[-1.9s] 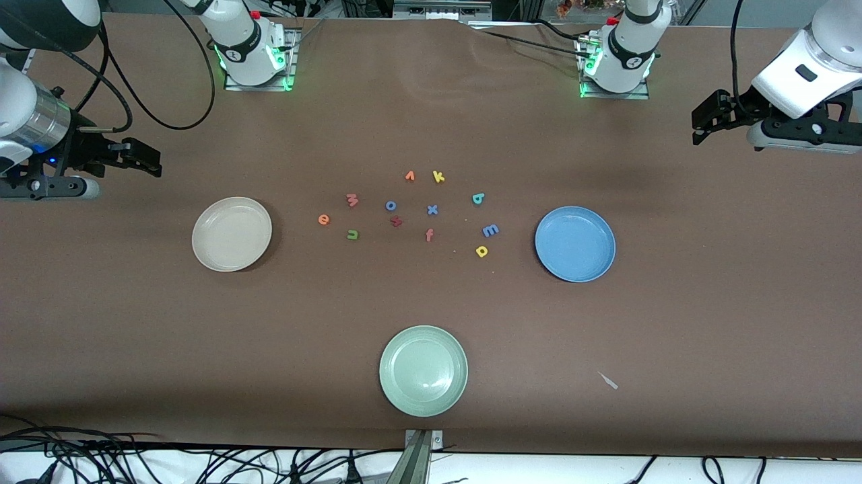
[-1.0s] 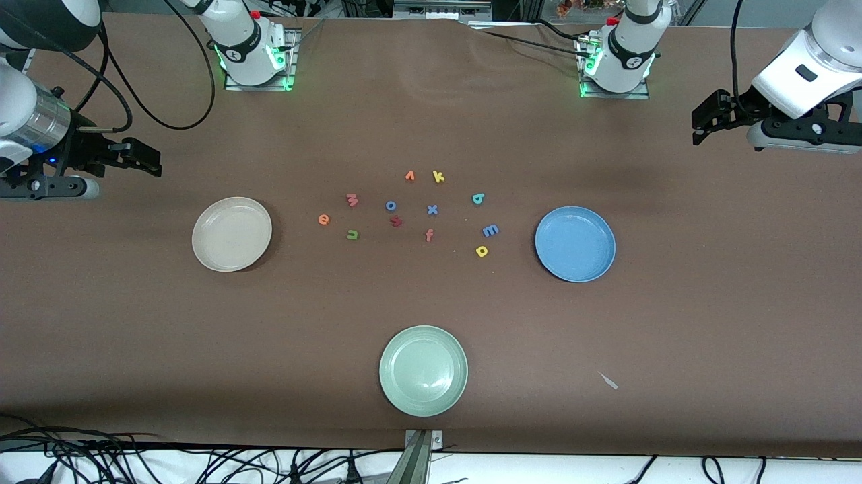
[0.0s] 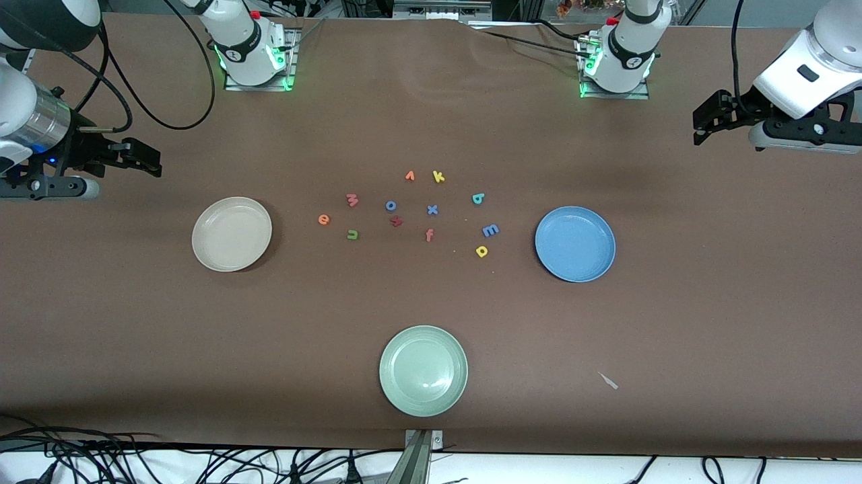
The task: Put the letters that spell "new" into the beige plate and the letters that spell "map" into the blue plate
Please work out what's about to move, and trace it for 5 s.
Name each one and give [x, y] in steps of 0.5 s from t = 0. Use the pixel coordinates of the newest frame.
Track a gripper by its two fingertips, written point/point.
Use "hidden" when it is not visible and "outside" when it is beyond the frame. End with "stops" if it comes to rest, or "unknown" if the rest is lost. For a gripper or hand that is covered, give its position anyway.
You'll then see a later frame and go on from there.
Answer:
robot's left gripper: [697, 140]/[752, 146] [697, 140]/[752, 146] [694, 141]/[748, 148] [693, 140]/[747, 146] [679, 131]/[733, 139] [637, 134]/[688, 148] [538, 175]/[577, 197] [475, 196]/[502, 223] [479, 206]/[497, 235] [481, 213]/[493, 237] [482, 221]/[488, 235]
robot's right gripper: [107, 173]/[158, 173] [107, 173]/[158, 173] [107, 173]/[158, 173] [107, 173]/[158, 172] [107, 173]/[158, 172] [107, 173]/[159, 172] [113, 176]/[164, 175] [174, 191]/[221, 184] [239, 218]/[282, 215] [285, 225]/[321, 226] [299, 219]/[332, 222]

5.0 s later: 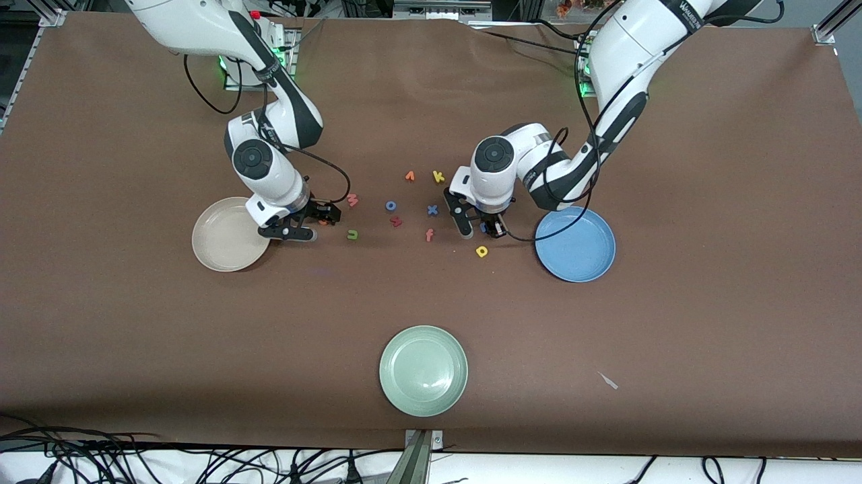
orange letter e: hidden hidden hidden [323, 219] hidden hidden hidden hidden [252, 241] stops
blue letter m: [490, 230] hidden hidden hidden hidden hidden hidden [572, 246] stops
robot's left gripper: [482, 222]/[488, 235] [498, 226]/[503, 234] [562, 231]/[568, 239] [582, 240]/[592, 250] [560, 235]/[591, 257] [525, 239]/[563, 242] [476, 260]/[508, 248] [461, 258]/[490, 246] [460, 252]/[479, 244] [464, 255]/[481, 249] [471, 259]/[484, 254]
robot's right gripper: [299, 219]/[332, 222] [311, 216]/[339, 219] [318, 219]/[333, 221] [321, 220]/[331, 221] [302, 224]/[312, 225] [247, 235]/[258, 234] [237, 233]/[267, 231] [281, 228]/[317, 231] [315, 232]/[349, 238] [326, 236]/[360, 242] [335, 236]/[364, 241]

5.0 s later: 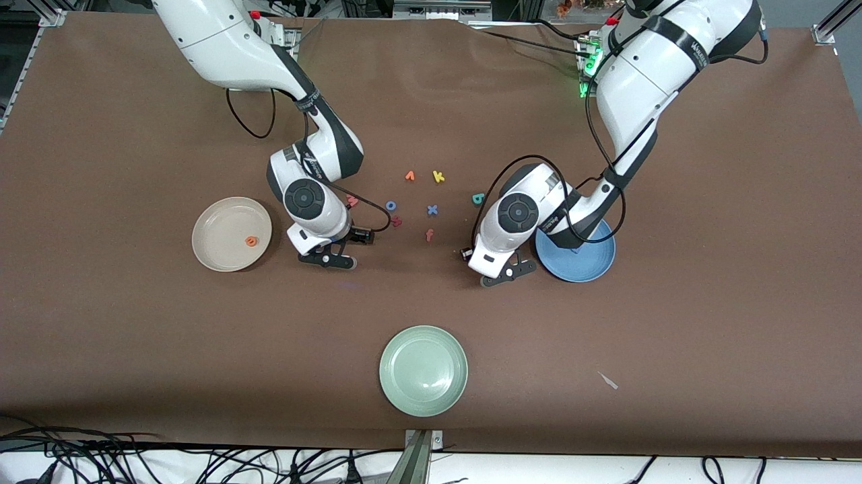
robot's left gripper: [471, 259]/[483, 255] [499, 261]/[510, 258] [561, 255]/[573, 255] [566, 250]/[584, 252] [541, 240]/[577, 243] [511, 226]/[547, 225] [477, 212]/[511, 207] [450, 189]/[483, 189] [458, 197]/[481, 199] [467, 200]/[480, 202] [477, 203]/[488, 204]
robot's right gripper: [336, 236]/[364, 240] [341, 236]/[364, 239] [345, 236]/[361, 238] [349, 236]/[359, 238] [345, 235]/[355, 236] [295, 243]/[305, 242] [251, 236]/[261, 233] [241, 234]/[264, 229] [282, 222]/[317, 210] [316, 211]/[348, 200] [333, 202]/[364, 190]

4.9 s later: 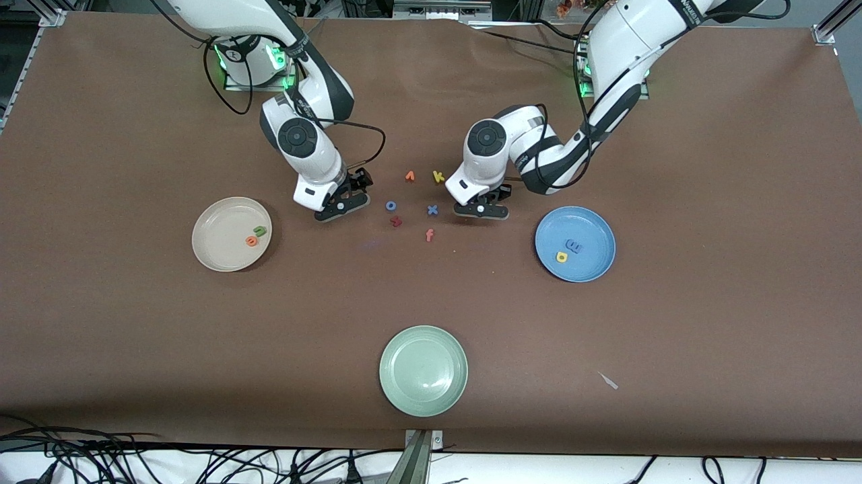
robot's left gripper: [474, 202]/[484, 203] [528, 226]/[539, 228] [560, 243]/[580, 249] [587, 235]/[632, 245] [713, 208]/[764, 212] [704, 164]/[757, 169] [707, 153]/[759, 158] stops
robot's right gripper: [332, 203]/[363, 190] [340, 200]/[364, 189] [343, 200]/[362, 192] [346, 201]/[360, 195] [350, 201]/[359, 197] [347, 205]/[357, 201] [288, 221]/[299, 218] [238, 228]/[250, 226] [217, 233]/[251, 225] [204, 221]/[245, 211] [178, 199]/[223, 187]

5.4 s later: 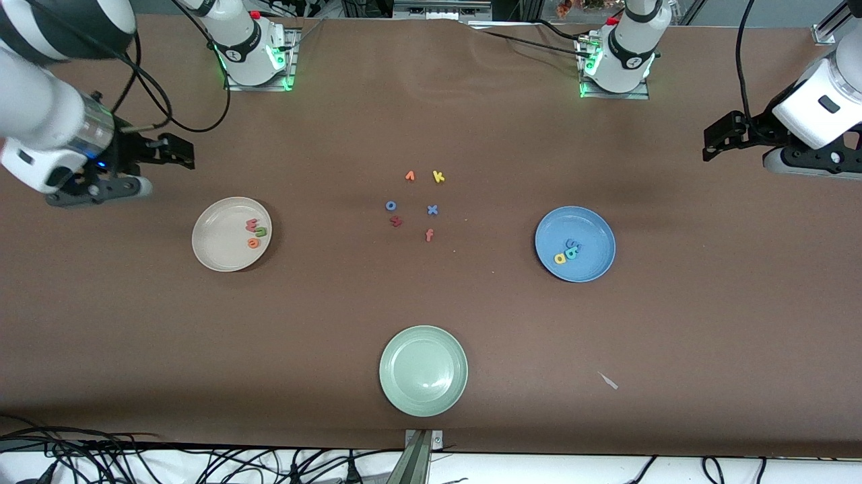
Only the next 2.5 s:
robot's right gripper: [141, 172]/[191, 165] [107, 158]/[158, 156] [104, 167]/[155, 166] [96, 170]/[147, 170] [102, 175]/[152, 174] [103, 175]/[153, 175]

